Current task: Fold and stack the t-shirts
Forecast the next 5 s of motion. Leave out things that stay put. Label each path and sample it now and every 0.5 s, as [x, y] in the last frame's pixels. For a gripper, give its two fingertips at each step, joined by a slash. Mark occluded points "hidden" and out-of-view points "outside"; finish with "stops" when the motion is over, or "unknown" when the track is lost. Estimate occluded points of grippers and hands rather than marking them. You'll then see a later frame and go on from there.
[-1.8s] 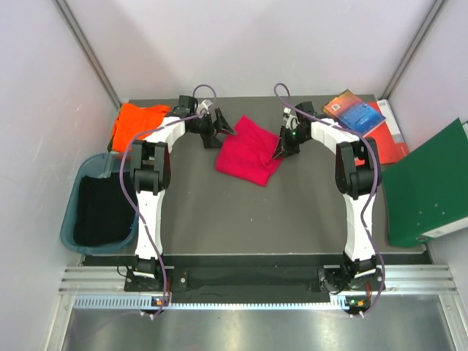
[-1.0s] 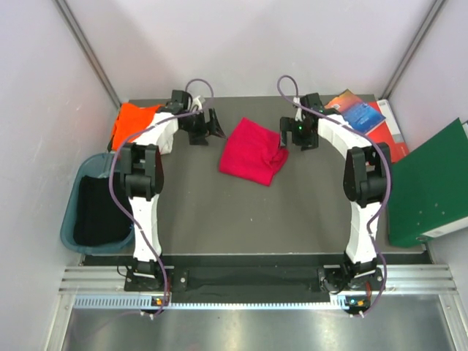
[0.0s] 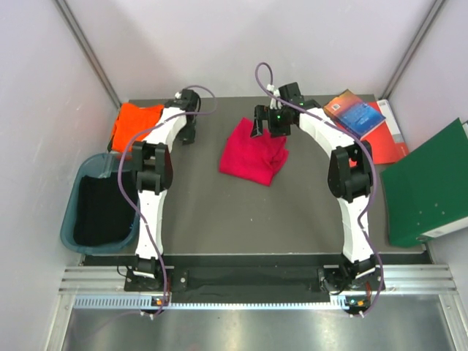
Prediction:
folded red t-shirt: [253, 152] [253, 152] [253, 152] [253, 152] [253, 152] [253, 152] [253, 152] [257, 155] [253, 151] [230, 132] [204, 113]
orange-topped stack of folded shirts: [142, 130] [142, 130] [146, 130] [166, 132] [179, 133] stops
robot's left gripper: [160, 140]/[181, 144] [148, 140]/[166, 146] [160, 145]/[160, 145] [191, 148]/[192, 148] [199, 149]/[220, 152] [219, 144]/[240, 144] [226, 149]/[244, 146] [246, 159]/[253, 158] [245, 159]/[245, 159] [227, 130]/[227, 130] [197, 100]/[197, 100]
robot's right gripper: [252, 137]/[271, 137] [256, 145]/[275, 145] [259, 143]/[278, 144] [259, 145]/[278, 146] [261, 148]/[280, 148] [272, 146]/[293, 148] [271, 154]/[291, 157] [267, 154]/[286, 156] [262, 151]/[280, 155] stops

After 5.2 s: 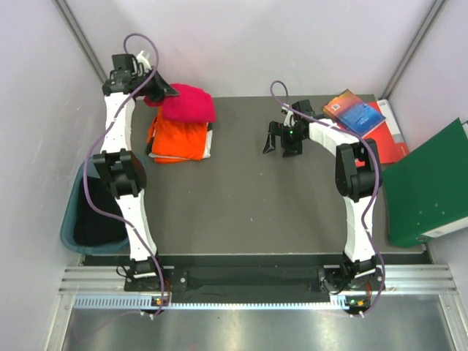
folded red t-shirt: [185, 104] [184, 116] [183, 129] [183, 132] [183, 132] [183, 132] [182, 132] [180, 132] [174, 132] [151, 130] [141, 128]
orange-topped stack of folded shirts: [180, 134] [180, 134] [180, 134] [180, 134] [180, 134] [180, 133] [180, 133] [179, 133] [176, 132] [155, 129] [145, 127]
robot's left gripper: [179, 94]/[179, 94] [180, 141]/[180, 141] [161, 145]/[176, 131] [179, 112]/[188, 108] [204, 134]/[204, 134] [199, 124]/[199, 124] [206, 90]/[206, 90] [221, 136]/[221, 136] [207, 152]/[207, 152] [176, 153]/[176, 153] [176, 148]/[176, 148]

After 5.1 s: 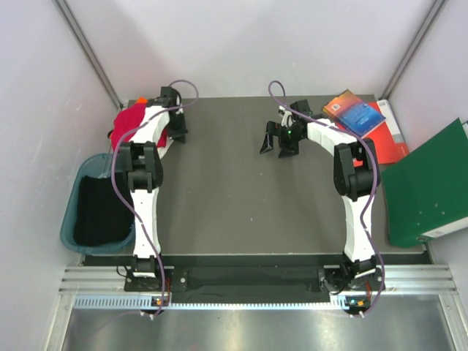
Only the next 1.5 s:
folded red t-shirt: [140, 128] [137, 128] [127, 126] [124, 126]
orange-topped stack of folded shirts: [144, 127] [142, 127] [134, 127] [132, 127]
robot's left gripper: [184, 142]/[184, 142] [171, 137]/[171, 137] [155, 130]/[155, 130] [153, 134]/[171, 125]

